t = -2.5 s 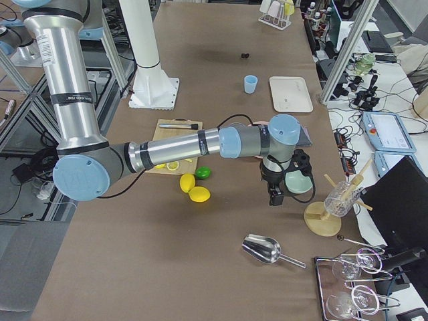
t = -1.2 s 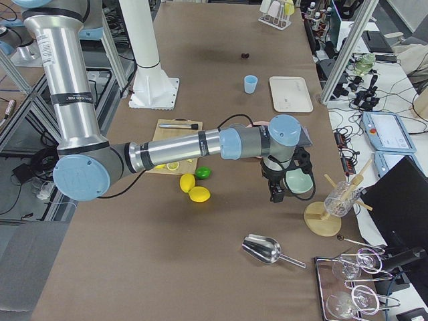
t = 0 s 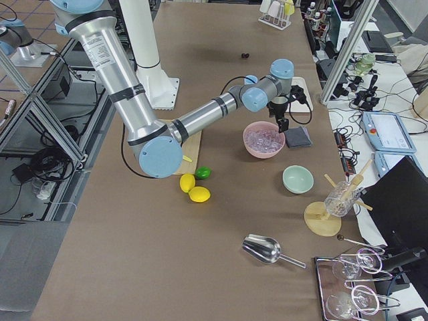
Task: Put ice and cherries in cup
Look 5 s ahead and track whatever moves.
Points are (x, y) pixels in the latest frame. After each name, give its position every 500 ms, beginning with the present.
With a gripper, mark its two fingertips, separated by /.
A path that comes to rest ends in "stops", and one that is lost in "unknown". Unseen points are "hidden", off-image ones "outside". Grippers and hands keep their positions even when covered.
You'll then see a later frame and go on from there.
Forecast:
clear ice cube: (260, 142) (260, 142) (260, 142) (260, 142) (260, 142) (260, 141) (264, 118) (267, 95) (265, 84) (258, 81) (253, 79)
robot's right gripper: (272, 117)/(280, 132) (267, 121)/(274, 133) (262, 135)/(266, 144) (260, 137)/(263, 146) (257, 136)/(260, 144) (257, 138)/(259, 142) (263, 130)/(265, 134) (268, 96)/(269, 100) (262, 73)/(263, 76) (257, 77)/(257, 80) (252, 75)/(253, 78)

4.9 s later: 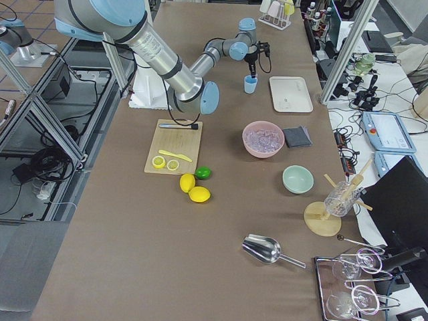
clear ice cube: (257, 138) (257, 138) (257, 138) (257, 138) (257, 138) (257, 138) (257, 138) (257, 138) (257, 138) (260, 132) (262, 123)
robot's right gripper: (253, 75)/(253, 78) (248, 79)/(249, 81) (249, 72)/(251, 80) (264, 74)/(267, 86) (263, 105)/(269, 118) (255, 120)/(262, 134) (253, 128)/(260, 140) (252, 130)/(258, 141) (252, 132)/(257, 140) (253, 134)/(255, 138) (257, 130)/(260, 134)

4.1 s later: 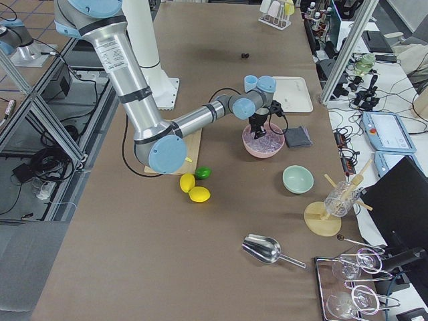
clear ice cube: (257, 138) (260, 130) (263, 121) (264, 101) (259, 79) (252, 72) hidden hidden hidden hidden hidden
robot's right gripper: (252, 132)/(256, 139) (253, 134)/(256, 138) (259, 126)/(262, 131) (266, 95)/(268, 99) (258, 72)/(258, 75) (251, 70)/(252, 74) (251, 75)/(252, 78) (254, 73)/(255, 79) (264, 70)/(266, 82) (275, 107)/(281, 118) (274, 127)/(283, 138)

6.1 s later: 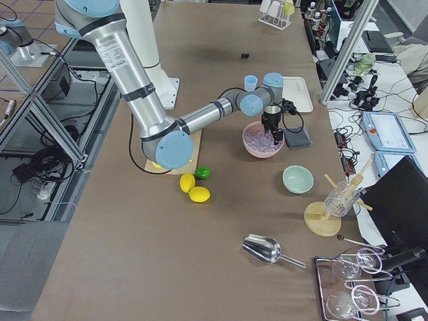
clear ice cube: (276, 146) (276, 146) (276, 146) (276, 146) (276, 146) (276, 146) (276, 146) (276, 146) (275, 142) (274, 130) (270, 113)
robot's right gripper: (267, 134)/(276, 144) (265, 136)/(273, 145) (267, 137)/(275, 145) (268, 137)/(275, 145) (269, 139)/(276, 145) (272, 141)/(279, 147) (272, 141)/(279, 147) (274, 143)/(278, 146) (275, 143)/(279, 146) (276, 135)/(279, 138) (272, 107)/(274, 111)

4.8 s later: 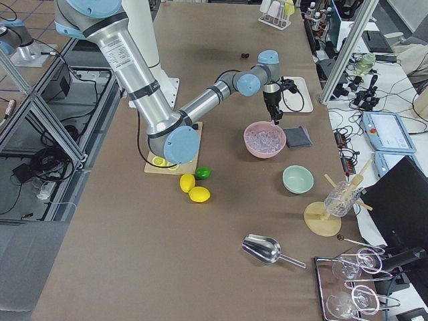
clear ice cube: (274, 123) (263, 96) (254, 72) (254, 76) (252, 79) hidden hidden hidden hidden hidden hidden
robot's left gripper: outside/(249, 3) outside/(250, 3) outside/(251, 3) outside/(251, 4) outside/(252, 4) (259, 1)/(257, 6) (266, 5)/(263, 10) (267, 18)/(263, 24) (261, 36)/(257, 42) (257, 42)/(254, 48) (254, 44)/(251, 50)
robot's right gripper: (274, 120)/(276, 124) (265, 85)/(267, 89) (256, 68)/(257, 72) (256, 72)/(257, 76) (252, 75)/(252, 78) (253, 72)/(256, 81) (274, 84)/(279, 96) (285, 131)/(294, 148) (274, 162)/(285, 182) (267, 169)/(277, 189) (261, 167)/(270, 186)

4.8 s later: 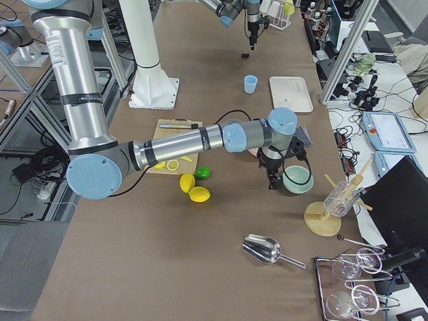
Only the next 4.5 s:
pair of dark cherries: (245, 56) (245, 56) (245, 56) (245, 56) (245, 57) (246, 54) (251, 62) (255, 69) hidden hidden
robot's left gripper: (255, 43)/(252, 50) (251, 46)/(249, 52) (248, 51)/(246, 57) (246, 54)/(245, 57) (246, 57)/(246, 58) (248, 53)/(247, 54) (254, 56)/(254, 57) (260, 68)/(260, 68) (256, 72)/(256, 72) (253, 73)/(253, 75)
robot's right gripper: (262, 169)/(271, 188) (260, 168)/(269, 187) (260, 169)/(268, 189) (258, 171)/(266, 191) (257, 172)/(265, 192) (255, 173)/(263, 194) (253, 175)/(261, 196) stops

